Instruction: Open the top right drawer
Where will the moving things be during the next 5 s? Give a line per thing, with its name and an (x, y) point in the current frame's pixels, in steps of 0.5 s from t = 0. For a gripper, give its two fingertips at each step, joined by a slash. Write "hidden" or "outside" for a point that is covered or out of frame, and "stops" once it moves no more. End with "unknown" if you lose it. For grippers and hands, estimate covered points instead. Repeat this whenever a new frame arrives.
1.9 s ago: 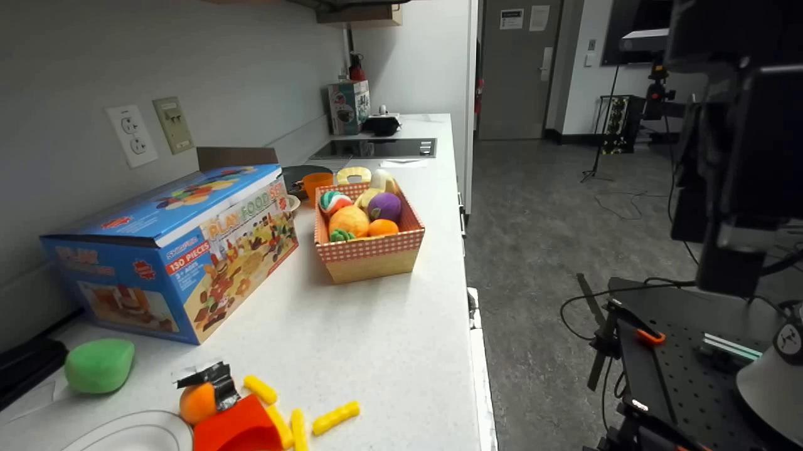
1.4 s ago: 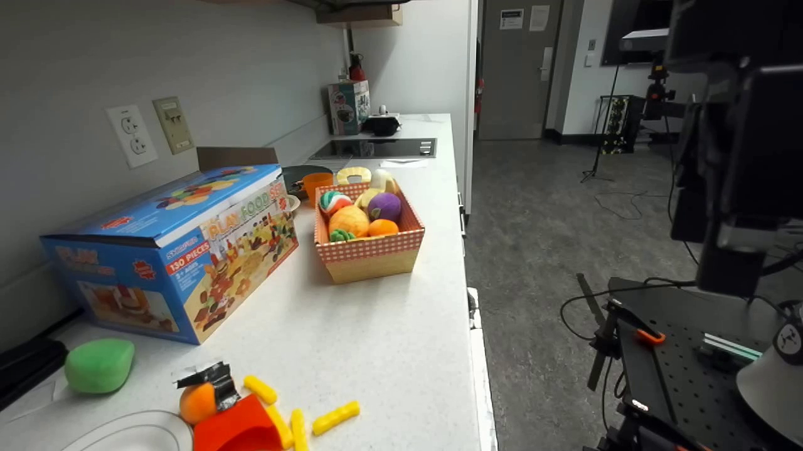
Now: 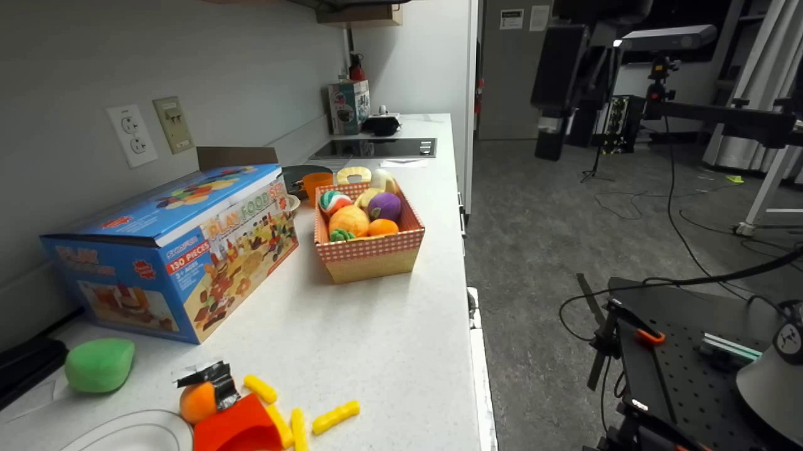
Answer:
gripper: (576, 144)/(546, 157) (540, 132)/(501, 138) (522, 153)/(484, 156) (522, 152)/(484, 155) (538, 166)/(501, 168) (537, 192)/(502, 194) (529, 201)/(495, 202) (534, 206)/(500, 208) (538, 221)/(504, 220) (521, 232)/(487, 228) (519, 232)/(485, 228)

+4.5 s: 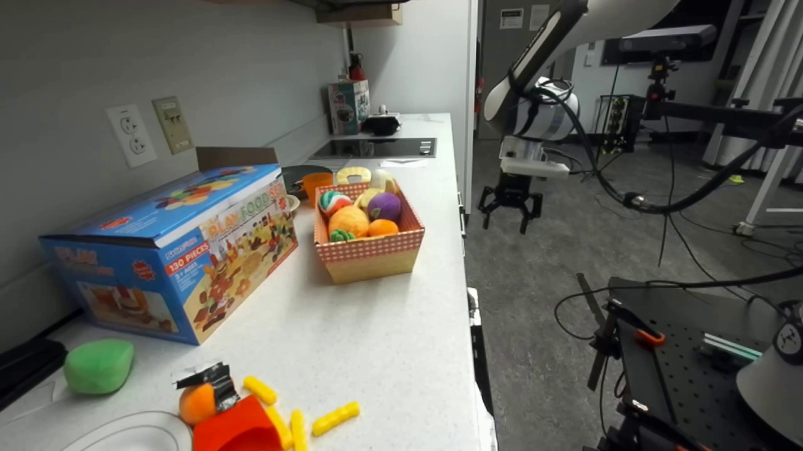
white drawer with wooden front: (427, 254) (427, 254) (427, 254) (427, 254) (427, 254) (427, 254) (427, 254) (437, 254) (453, 255) (472, 256) (483, 256)
gripper: (522, 232)/(488, 228) (519, 232)/(486, 228) (510, 238)/(479, 231) (502, 250)/(472, 242) (492, 252)/(462, 243) (490, 258)/(461, 249) (491, 255)/(461, 246) (508, 252)/(478, 246) (525, 252)/(495, 246) (547, 252)/(516, 246) (557, 252)/(526, 246)

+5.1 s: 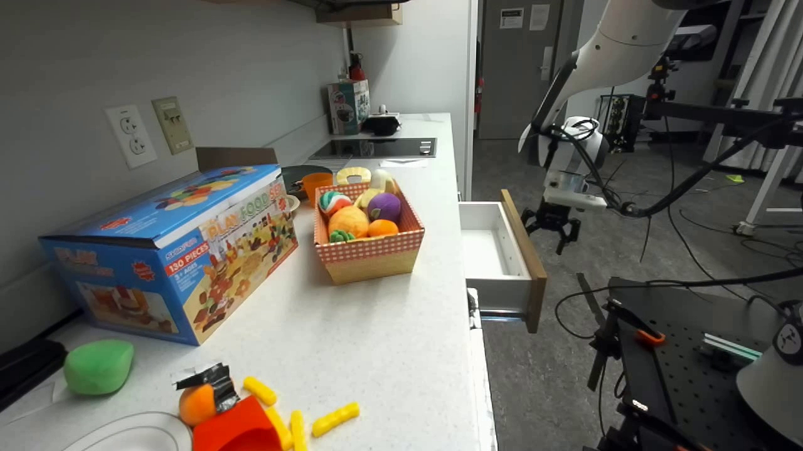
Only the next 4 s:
gripper: (558, 252)/(526, 246) (558, 253)/(527, 246) (571, 244)/(542, 238) (572, 238)/(550, 235) (588, 246)/(577, 253) (602, 245)/(593, 258) (589, 234)/(585, 249) (557, 208)/(563, 227) (542, 190)/(557, 210)

